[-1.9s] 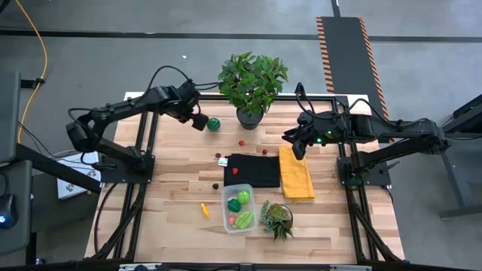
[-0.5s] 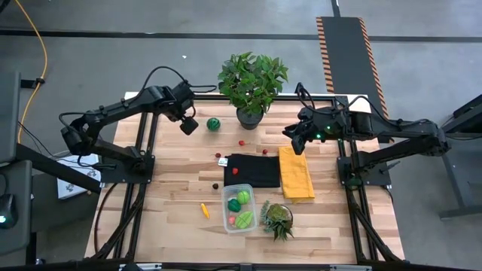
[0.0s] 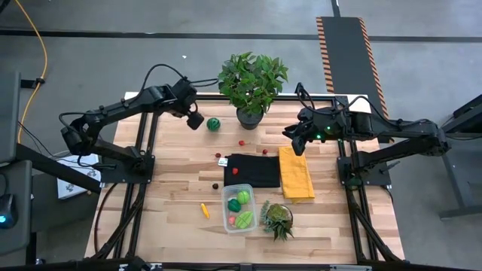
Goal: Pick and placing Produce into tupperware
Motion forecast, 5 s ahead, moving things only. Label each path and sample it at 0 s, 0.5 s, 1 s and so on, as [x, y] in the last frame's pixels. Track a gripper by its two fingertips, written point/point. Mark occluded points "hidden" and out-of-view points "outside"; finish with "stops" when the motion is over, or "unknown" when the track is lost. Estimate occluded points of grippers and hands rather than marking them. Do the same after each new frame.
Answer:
robot's left gripper: [187, 108]/[196, 117] [191, 106]/[201, 113] [195, 109]/[205, 115] [199, 119]/[210, 125] [199, 118]/[212, 124] [201, 115]/[214, 122] [202, 117]/[215, 125] [205, 115]/[217, 123] [205, 117]/[217, 125] [206, 119]/[218, 127] [208, 120]/[219, 128]

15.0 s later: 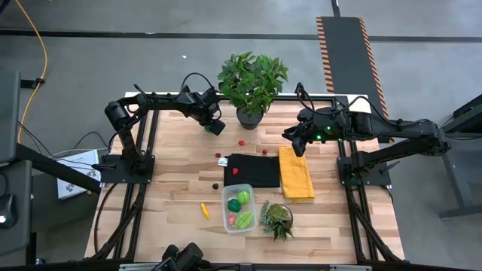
green toy watermelon: [211, 126] [210, 126] [208, 128] [206, 127] [199, 124] [191, 120] [183, 121] [186, 130] [202, 149] [218, 169] [227, 170]
robot's left gripper: [209, 123]/[217, 129] [208, 123]/[216, 129] [206, 126]/[214, 132] [205, 124]/[213, 130] [198, 123]/[206, 130] [192, 118]/[200, 125] [184, 118]/[192, 124] [186, 127]/[191, 133] [207, 146]/[209, 156] [226, 165]/[227, 177] [233, 165]/[235, 180]

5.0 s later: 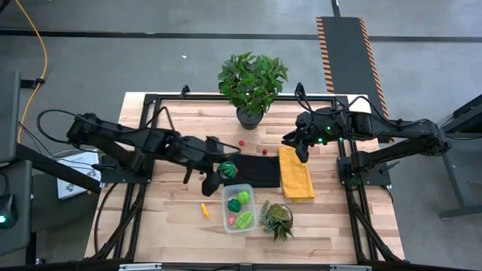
green toy watermelon: [227, 170] [233, 181] [236, 195] [237, 196] [235, 198] [237, 203] [240, 206] [239, 206] [241, 208] stops
robot's left gripper: [233, 165]/[235, 180] [239, 177]/[239, 193] [240, 190]/[239, 206] [241, 191]/[240, 207] [238, 193]/[238, 207] [242, 198]/[242, 213] [244, 202]/[244, 216] [244, 201]/[243, 215] [239, 197]/[239, 215] [240, 198]/[240, 211] [235, 175]/[236, 182]

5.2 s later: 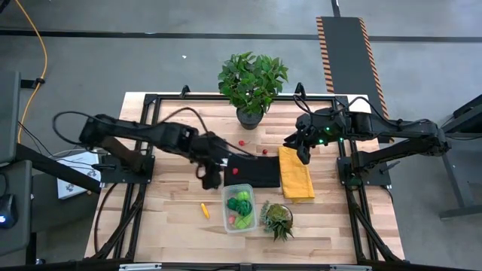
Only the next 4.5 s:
robot's left gripper: [223, 165]/[224, 171] [197, 157]/[198, 163] [179, 161]/[181, 165] [178, 172]/[179, 176] [184, 174]/[184, 179] [188, 172]/[188, 177] [196, 179]/[195, 184] [203, 177]/[203, 186] [210, 179]/[209, 187] [213, 179]/[211, 191]
robot's right gripper: [283, 144]/[284, 141] [283, 143]/[284, 140] [282, 139]/[283, 136] stops

